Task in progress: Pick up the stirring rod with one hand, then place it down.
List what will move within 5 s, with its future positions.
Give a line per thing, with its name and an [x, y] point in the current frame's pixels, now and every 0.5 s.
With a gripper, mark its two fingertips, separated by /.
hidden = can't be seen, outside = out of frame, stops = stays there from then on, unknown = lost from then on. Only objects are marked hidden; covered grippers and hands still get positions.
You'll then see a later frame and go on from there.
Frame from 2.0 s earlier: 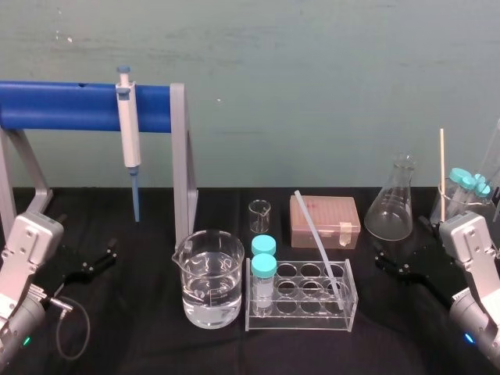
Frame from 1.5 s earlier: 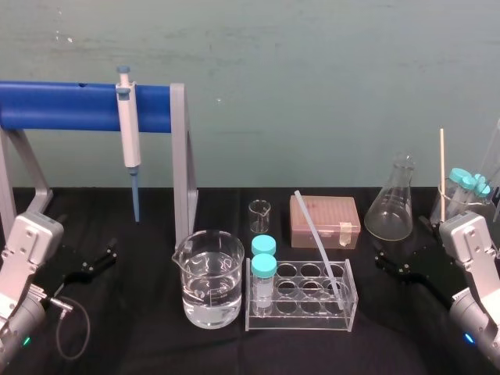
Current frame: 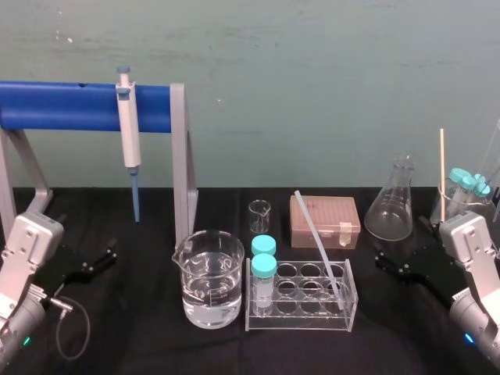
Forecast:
robot's right gripper: [375, 242]/[417, 220] [375, 242]/[417, 220] [375, 241]/[417, 219] [351, 239]/[392, 212] [321, 241]/[358, 209] [310, 223]/[344, 195] [303, 212]/[333, 188] [296, 215]/[323, 197] [294, 220]/[319, 203] stops

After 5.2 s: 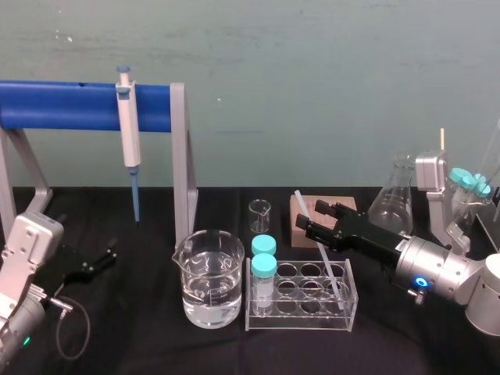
translucent white stirring rod: [321, 250] [323, 248] [325, 247] [326, 245] [328, 223] [334, 198] [343, 185] [349, 191] stops
robot's right gripper: [296, 217]/[315, 204] [304, 213]/[311, 209] [308, 213]/[310, 211] [308, 210]/[311, 208] [311, 194]/[313, 192] [318, 164]/[321, 161] [333, 148]/[336, 146] [341, 161]/[345, 158] stops

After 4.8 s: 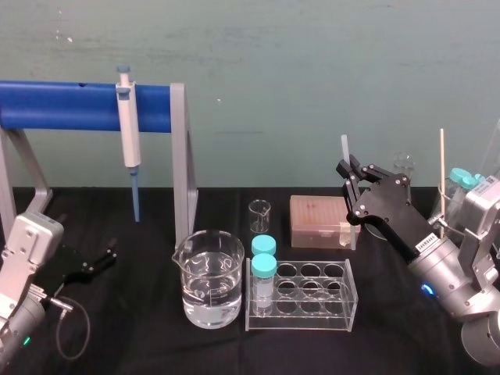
translucent white stirring rod: [349, 193] [349, 193] [349, 193] [349, 193] [349, 193] [349, 193] [347, 194] [345, 195] [342, 197] [332, 205] [327, 213]
robot's right gripper: [341, 161]/[345, 158] [341, 161]/[345, 158] [341, 161]/[345, 158] [341, 161]/[345, 158] [341, 161]/[345, 158] [341, 161]/[345, 158] [341, 161]/[345, 158] [341, 161]/[345, 158] [331, 166]/[335, 164] [322, 173]/[325, 171] [317, 180]/[320, 178]

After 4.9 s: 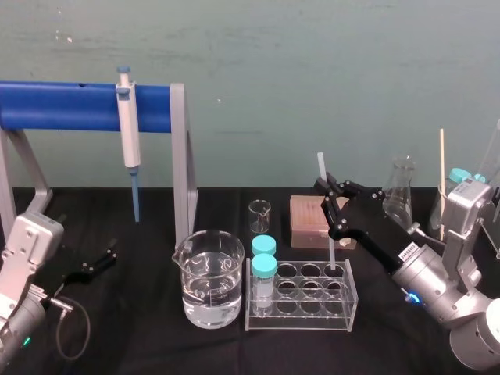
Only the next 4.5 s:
translucent white stirring rod: [327, 211] [326, 220] [325, 228] [325, 234] [324, 234] [321, 247] stops
robot's right gripper: [318, 179]/[321, 176] [317, 186]/[320, 184] [314, 198]/[317, 196] [316, 200]/[318, 198] [316, 200]/[319, 198] [306, 201]/[322, 191] [299, 206]/[330, 187] [301, 202]/[334, 183] [342, 182]/[383, 172] [348, 217]/[387, 213]

